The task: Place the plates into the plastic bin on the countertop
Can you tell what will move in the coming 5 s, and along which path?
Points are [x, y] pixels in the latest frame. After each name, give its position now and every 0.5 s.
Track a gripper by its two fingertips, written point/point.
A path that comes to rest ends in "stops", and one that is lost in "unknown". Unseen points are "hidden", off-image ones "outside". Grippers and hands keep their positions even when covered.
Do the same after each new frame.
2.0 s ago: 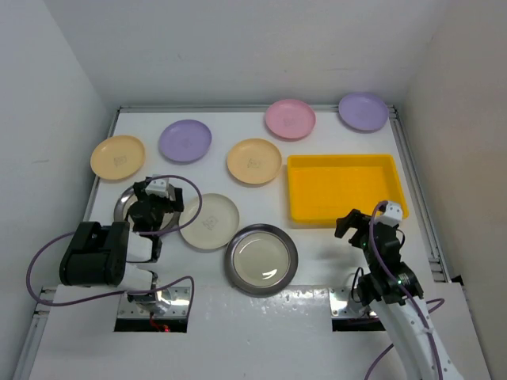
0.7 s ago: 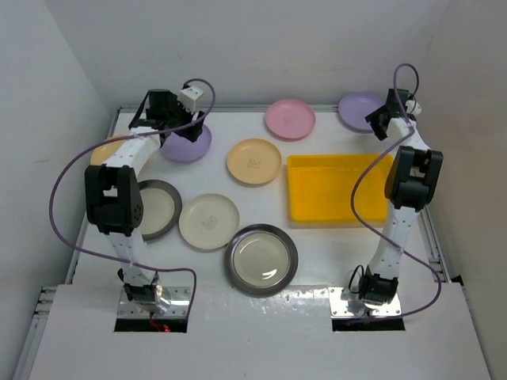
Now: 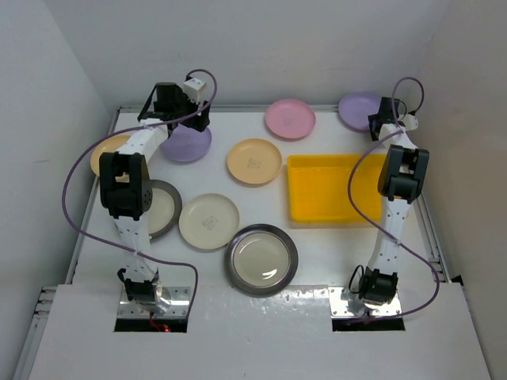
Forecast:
purple plate: [364, 112] [363, 109] [352, 101] [334, 142] [328, 187] [331, 192] stops
orange plate: [254, 161] [254, 161] [254, 161] [254, 161] [254, 161] [254, 161] [254, 161] [254, 169] [252, 147] [314, 158] [329, 181]
robot's left gripper: [190, 112]/[208, 121] [191, 113]/[208, 122] [193, 115]/[210, 125] [196, 128]/[212, 137] [203, 139]/[219, 150] [214, 141]/[229, 149] [223, 157]/[233, 160] [234, 163]/[234, 163] [231, 126]/[231, 126] [295, 137]/[295, 137] [312, 161]/[312, 161]
robot's right gripper: [374, 122]/[376, 132] [374, 129]/[374, 129] [369, 124]/[369, 124] [352, 151]/[352, 151] [354, 195]/[354, 195] [351, 191]/[366, 200] [353, 176]/[369, 184] [351, 173]/[367, 181] [353, 168]/[368, 177] [368, 175]/[381, 187] [373, 179]/[386, 192]

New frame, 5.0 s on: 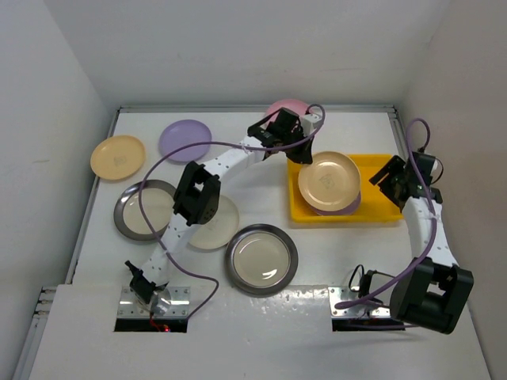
pink plate: [290, 119] [290, 119] [290, 119] [290, 119] [290, 118] [289, 116] [306, 106] [326, 159] [331, 188] [334, 190] [334, 191]
robot's left gripper: [312, 161]/[312, 161] [309, 164]/[318, 171] [282, 127]/[297, 134] [247, 123]/[265, 123] [209, 103]/[228, 106] [189, 107]/[208, 109] [171, 113]/[187, 113] [169, 131]/[185, 131] [167, 134]/[183, 134] [167, 136]/[183, 136] [155, 153]/[171, 151]
robot's right gripper: [373, 180]/[386, 192] [371, 180]/[385, 193] [357, 160]/[373, 169] [345, 140]/[357, 149] [315, 119]/[323, 128] [306, 129]/[306, 129] [327, 114]/[327, 114] [354, 191]/[354, 191] [356, 200]/[356, 200] [349, 198]/[364, 209] [349, 196]/[366, 206]

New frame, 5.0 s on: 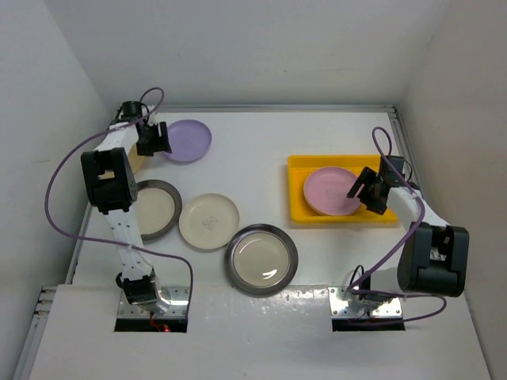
purple plate: [185, 141] [193, 139] [211, 134] [316, 158] [331, 179] [334, 187] stops
orange plate: [118, 157] [118, 157] [118, 157] [118, 157] [118, 157] [118, 157] [118, 157] [118, 157] [118, 157] [126, 155] [179, 111]
robot's left gripper: [155, 153]/[171, 151] [171, 148]/[171, 148] [187, 126]/[187, 126] [295, 139]/[295, 139] [312, 163]/[312, 163] [315, 166]/[324, 171] [276, 127]/[290, 134] [109, 136]/[128, 131] [86, 169]/[103, 163] [100, 167]/[100, 167] [125, 115]/[125, 115]
robot's right gripper: [349, 196]/[366, 206] [350, 187]/[367, 197] [375, 172]/[390, 187] [386, 184]/[400, 201] [377, 192]/[390, 208] [371, 196]/[384, 211] [360, 199]/[371, 210] [351, 174]/[367, 185] [331, 163]/[348, 170] [321, 163]/[338, 166] [330, 163]/[347, 168]

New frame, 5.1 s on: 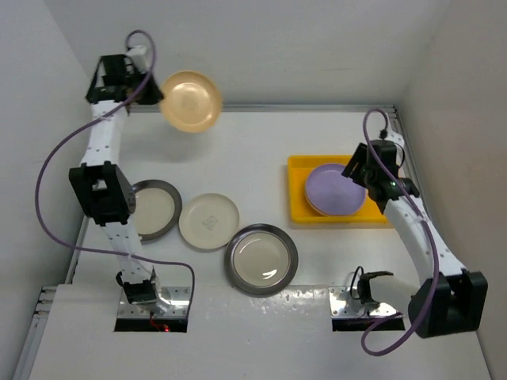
orange plate: [191, 101] [313, 155] [335, 188] [335, 188] [335, 188] [335, 188] [335, 188] [335, 188] hidden hidden hidden
cream plate: [209, 221] [209, 221] [209, 221] [209, 221] [208, 222] [208, 218] [250, 178] [326, 166] [336, 183] stops
robot's left gripper: [163, 96]/[163, 96] [295, 137]/[295, 137] [316, 164]/[317, 164] [303, 153]/[318, 162] [112, 108]/[138, 107] [75, 192]/[100, 181] [80, 188]/[102, 179] [86, 189]/[107, 180] stops
robot's right gripper: [347, 168]/[363, 175] [375, 187]/[389, 198] [374, 195]/[388, 206] [356, 184]/[375, 193] [245, 186]/[260, 181] [231, 210]/[231, 210] [272, 161]/[272, 161] [365, 191]/[365, 191] [359, 190]/[367, 195] [358, 194]/[368, 200] [337, 180]/[353, 184]

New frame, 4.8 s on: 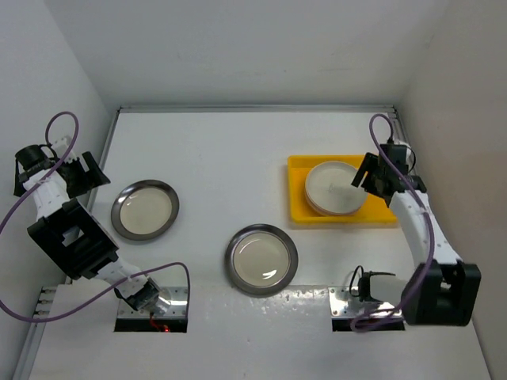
metal-rimmed plate: [261, 260] [261, 260] [261, 259] [260, 249] [288, 184] [342, 165] [338, 179] [338, 185] stops
robot's left gripper: [88, 189]/[108, 180] [92, 191]/[113, 183] [94, 190]/[116, 184] [95, 192]/[117, 185] [95, 192]/[117, 185] [95, 192]/[117, 186] [96, 194]/[118, 187] [97, 195]/[119, 188] [98, 195]/[119, 188] [99, 197]/[120, 190] [110, 224]/[126, 219]
robot's right gripper: [358, 182]/[377, 190] [295, 246]/[307, 247] [288, 260]/[292, 262] [282, 251]/[282, 251] [313, 189]/[314, 189] [361, 181]/[361, 181] [358, 193]/[358, 193] [353, 188]/[361, 201] [363, 204]/[367, 209] [362, 204]/[365, 208] [366, 194]/[376, 205]

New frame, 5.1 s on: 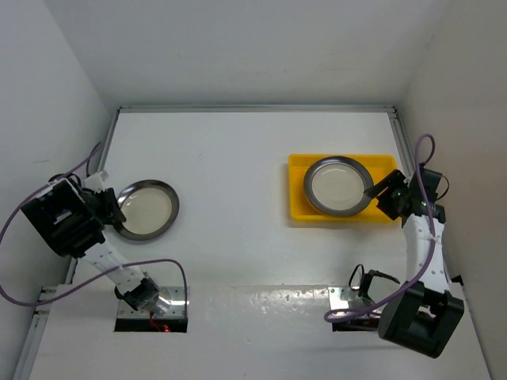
metal-rimmed plate: [145, 210] [184, 214] [211, 195] [221, 193] [233, 177] [289, 159] [345, 177] [339, 183] stops
robot's left gripper: [117, 221]/[126, 218] [162, 210]/[162, 210] [207, 166]/[207, 166] [218, 166]/[218, 166] [208, 150]/[216, 160] [151, 129]/[169, 133] [152, 147]/[169, 148] [150, 147]/[167, 148] [150, 148]/[167, 148] [155, 176]/[174, 178] [158, 193]/[178, 197]
robot's right gripper: [366, 192]/[377, 203] [343, 182]/[354, 187] [261, 169]/[272, 165] [241, 179]/[247, 175] [245, 181]/[245, 181] [329, 161]/[329, 161] [361, 192]/[361, 192] [352, 195]/[361, 207] [366, 198]/[382, 214] [391, 228]/[405, 256] [389, 238]/[400, 267]

